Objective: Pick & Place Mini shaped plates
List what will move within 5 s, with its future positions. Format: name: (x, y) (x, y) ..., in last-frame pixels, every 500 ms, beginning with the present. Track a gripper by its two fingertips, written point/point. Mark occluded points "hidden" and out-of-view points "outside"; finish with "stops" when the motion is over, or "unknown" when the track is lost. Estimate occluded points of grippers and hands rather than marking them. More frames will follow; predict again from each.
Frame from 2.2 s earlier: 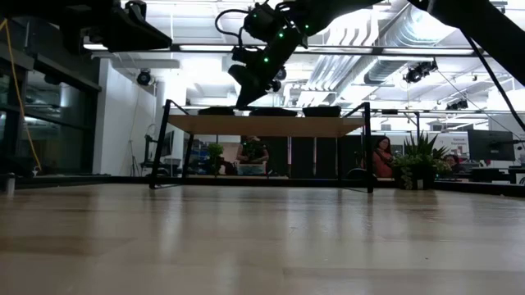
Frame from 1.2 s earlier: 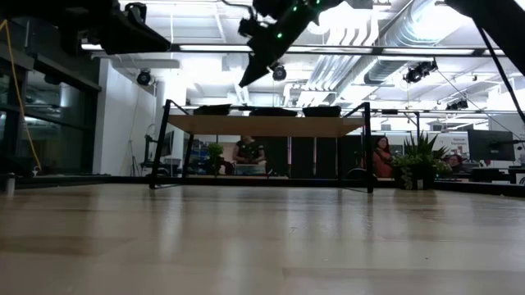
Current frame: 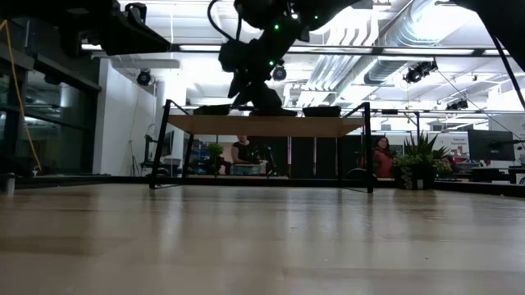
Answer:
robot's right gripper: (234, 106)/(231, 97) (232, 104)/(229, 97) (231, 104)/(229, 99) (230, 103)/(229, 101) (230, 102)/(230, 102) (227, 99)/(227, 99) (229, 102)/(229, 102) (229, 103)/(228, 99) (255, 68)/(255, 62) (333, 29)/(329, 34) outside

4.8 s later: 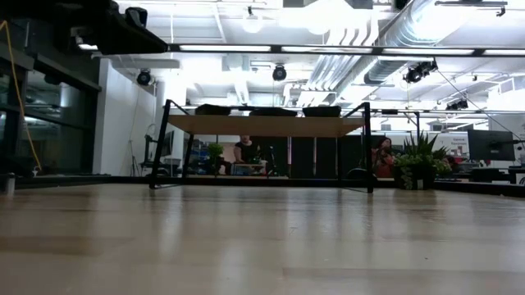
robot's left gripper: (167, 47)/(164, 48) (166, 47)/(163, 48) (173, 73)/(169, 74) (177, 88)/(173, 89) (178, 91)/(174, 92) stops
robot's right gripper: (402, 6)/(392, 17) outside outside outside outside outside outside outside outside outside outside

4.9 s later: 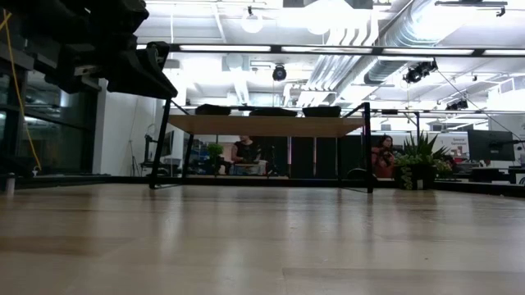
small black square plate: hidden hidden hidden hidden hidden hidden (523, 83) (428, 85) (327, 77) (287, 66) (275, 61)
robot's left gripper: (176, 93)/(172, 95) (176, 93)/(172, 95) (176, 94)/(172, 95) (176, 93)/(172, 95) (176, 93)/(172, 95) (176, 93)/(172, 95) (176, 93)/(172, 95) (176, 88)/(172, 88) (188, 67)/(185, 67) (217, 63)/(215, 63) (233, 65)/(232, 66)
robot's right gripper: outside outside outside outside outside outside outside (475, 95)/(475, 95) (337, 54)/(337, 54) (301, 52)/(301, 52) (292, 50)/(292, 50)

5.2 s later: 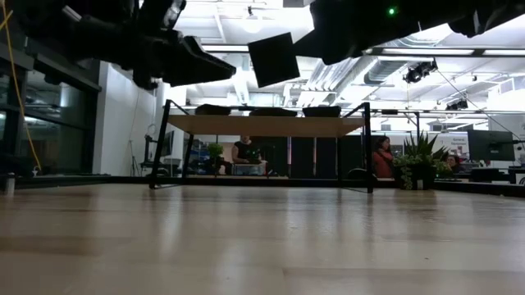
small black square plate: (274, 60) (262, 85) (252, 97) (250, 100) (249, 97) (249, 97) (248, 98) (247, 97) (246, 93) (247, 92) (240, 87)
robot's left gripper: (234, 70)/(232, 73) (225, 52)/(218, 78) (224, 82)/(212, 97) (230, 87)/(218, 102) (231, 88)/(220, 102) (233, 92)/(222, 105) (230, 99)/(230, 99) (230, 98)/(230, 98) (229, 95)/(229, 95) (229, 95)/(229, 95) (230, 91)/(230, 91)
robot's right gripper: (291, 50)/(291, 50) (284, 69)/(284, 69) (269, 95)/(269, 95) (266, 95)/(266, 95) (265, 94)/(265, 94) (265, 93)/(265, 93) (265, 93)/(265, 93) (264, 91)/(264, 91) (262, 86)/(262, 86) (257, 76)/(263, 88) (279, 44)/(287, 59)

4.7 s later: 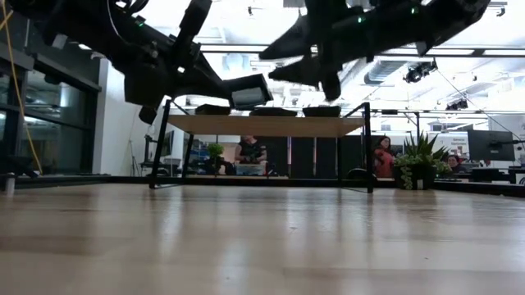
small black square plate: (247, 92) (236, 84) (226, 76) (219, 74) (210, 88) (211, 103) stops
robot's left gripper: (229, 94)/(229, 94) (228, 78)/(228, 78) (210, 76)/(210, 76) (206, 70)/(206, 70) (199, 86)/(199, 86) (201, 99)/(201, 99) (201, 99)/(200, 100) (202, 98)/(202, 98) (201, 99)/(201, 99) (202, 98)/(200, 100) (202, 94)/(198, 99)
robot's right gripper: (258, 62)/(266, 79) (291, 45)/(299, 60) (298, 47)/(305, 61) stops

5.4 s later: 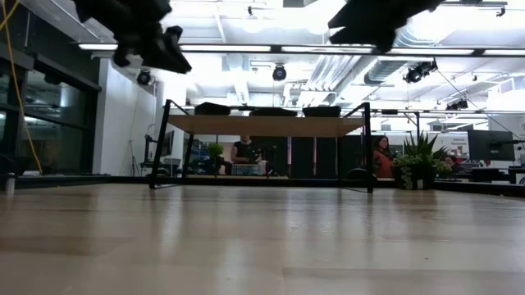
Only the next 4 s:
robot's left gripper: (192, 73)/(188, 75) (166, 63)/(161, 66) (128, 49)/(123, 53) (114, 46)/(107, 48) (134, 81)/(129, 81) (134, 82)/(129, 83) (135, 84)/(130, 84) (135, 88)/(130, 88) (135, 88)/(130, 88)
robot's right gripper: (320, 26)/(322, 40) (374, 55)/(372, 73) (399, 53)/(394, 69) (415, 62)/(408, 77) (416, 73)/(409, 87) (409, 84)/(405, 95) (408, 81)/(404, 94) (407, 77)/(403, 91) (413, 68)/(406, 89)

